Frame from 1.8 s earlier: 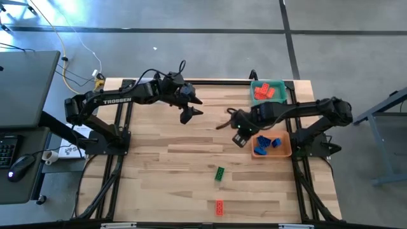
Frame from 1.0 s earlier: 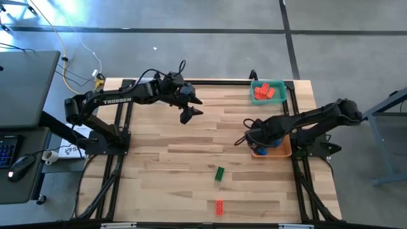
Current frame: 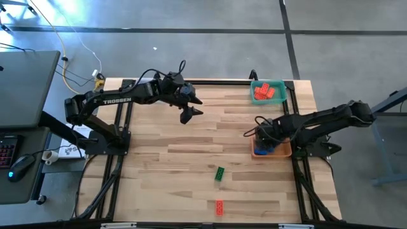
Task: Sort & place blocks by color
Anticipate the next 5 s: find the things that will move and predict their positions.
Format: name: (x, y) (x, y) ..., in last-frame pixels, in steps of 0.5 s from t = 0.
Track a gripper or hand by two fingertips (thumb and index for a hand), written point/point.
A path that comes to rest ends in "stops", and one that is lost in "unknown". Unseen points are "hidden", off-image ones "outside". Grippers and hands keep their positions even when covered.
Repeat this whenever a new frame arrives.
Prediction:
robot's left gripper: (202, 104)/(203, 113) (202, 104)/(202, 113) (190, 103)/(192, 112) (175, 103)/(179, 110) (164, 114)/(169, 120) stops
robot's right gripper: (264, 144)/(271, 141) (254, 141)/(262, 138) (234, 130)/(239, 127) (225, 126)/(229, 121) (220, 121)/(221, 112) (214, 135)/(213, 125) (219, 161)/(213, 150) (222, 171)/(214, 163) (224, 174)/(216, 167) (224, 175)/(216, 169) (222, 173)/(218, 170)

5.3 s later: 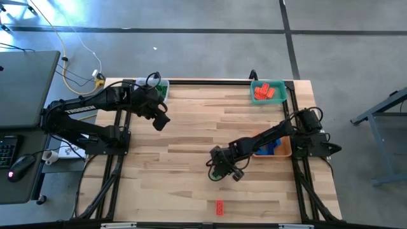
green block: (218, 173) (207, 151) (196, 128) (186, 106) (180, 92) (179, 84) (177, 84) (174, 85) (170, 85) (166, 85) (160, 86)
robot's left gripper: (164, 114)/(170, 120) (166, 112)/(170, 120) (175, 97)/(177, 109) (172, 86)/(174, 98) (171, 87)/(171, 99) (172, 78)/(173, 91) (178, 75)/(179, 88) (179, 79)/(180, 88) (179, 83)/(179, 88) (166, 81)/(168, 86) (159, 82)/(162, 86)
robot's right gripper: (221, 171)/(218, 168) (207, 148)/(205, 143) (196, 121)/(195, 116) (191, 109)/(191, 104) (181, 96)/(182, 90) (181, 88)/(181, 82) (179, 88)/(179, 83) (179, 89)/(180, 83) (181, 94)/(183, 82) (189, 97)/(192, 84) (190, 100)/(194, 87)

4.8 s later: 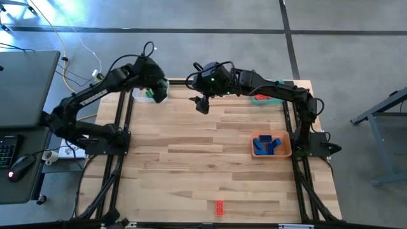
robot's left gripper: (162, 82)/(164, 86) (158, 85)/(161, 88) (151, 84)/(154, 87) (149, 84)/(154, 88) (149, 83)/(154, 89) (156, 83)/(161, 89) (167, 103)/(171, 108) (160, 117)/(166, 122) stops
robot's right gripper: (190, 99)/(193, 86) (190, 100)/(194, 87) (192, 102)/(195, 89) (195, 110)/(198, 98) (197, 120)/(200, 108) (198, 131)/(199, 118) (203, 150)/(197, 137) (214, 174)/(204, 163) (221, 189)/(208, 183) (224, 199)/(211, 196) (225, 204)/(212, 202)

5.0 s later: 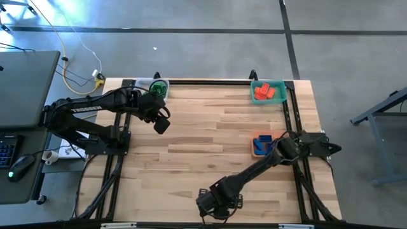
robot's left gripper: (160, 118)/(166, 124) (160, 118)/(166, 124) (160, 119)/(166, 125) (160, 119)/(166, 124) (161, 118)/(166, 124) (158, 108)/(164, 114) (156, 98)/(162, 104) (156, 93)/(161, 100) (155, 91)/(160, 99) (155, 90)/(160, 98) (155, 86)/(160, 93)
robot's right gripper: (225, 204)/(212, 202) (225, 206)/(214, 204) (224, 201)/(220, 200) (220, 188)/(216, 186) (223, 172)/(219, 169) (221, 150)/(218, 147) (219, 124)/(218, 120) (230, 103)/(231, 99) (241, 88)/(242, 84) (247, 82)/(249, 78) (262, 87)/(265, 84)

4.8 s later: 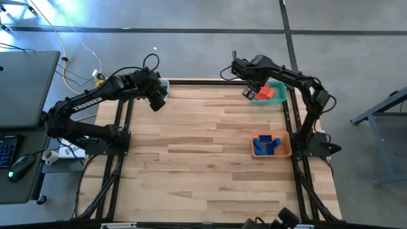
robot's left gripper: (153, 87)/(159, 94) (154, 85)/(160, 92) (154, 84)/(160, 91) (156, 86)/(161, 92) (161, 91)/(165, 98) (158, 104)/(161, 110) (154, 110)/(155, 117) (158, 109)/(160, 116) stops
robot's right gripper: (258, 87)/(261, 83) (266, 87)/(270, 86) (270, 90)/(274, 90) (267, 91)/(275, 91) (251, 85)/(259, 84) (239, 81)/(247, 78) (236, 88)/(243, 85) (244, 90)/(251, 85) (267, 84)/(274, 78) (262, 102)/(265, 96) (252, 117)/(254, 111)

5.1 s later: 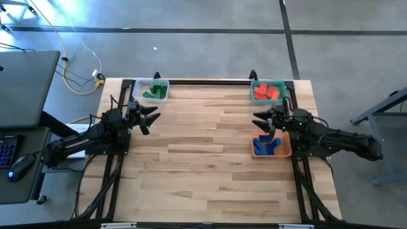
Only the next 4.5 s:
human hand: outside outside outside outside outside outside (1, 187)/(7, 178) (6, 175)/(18, 165) (8, 171)/(24, 161) (8, 172)/(25, 162)

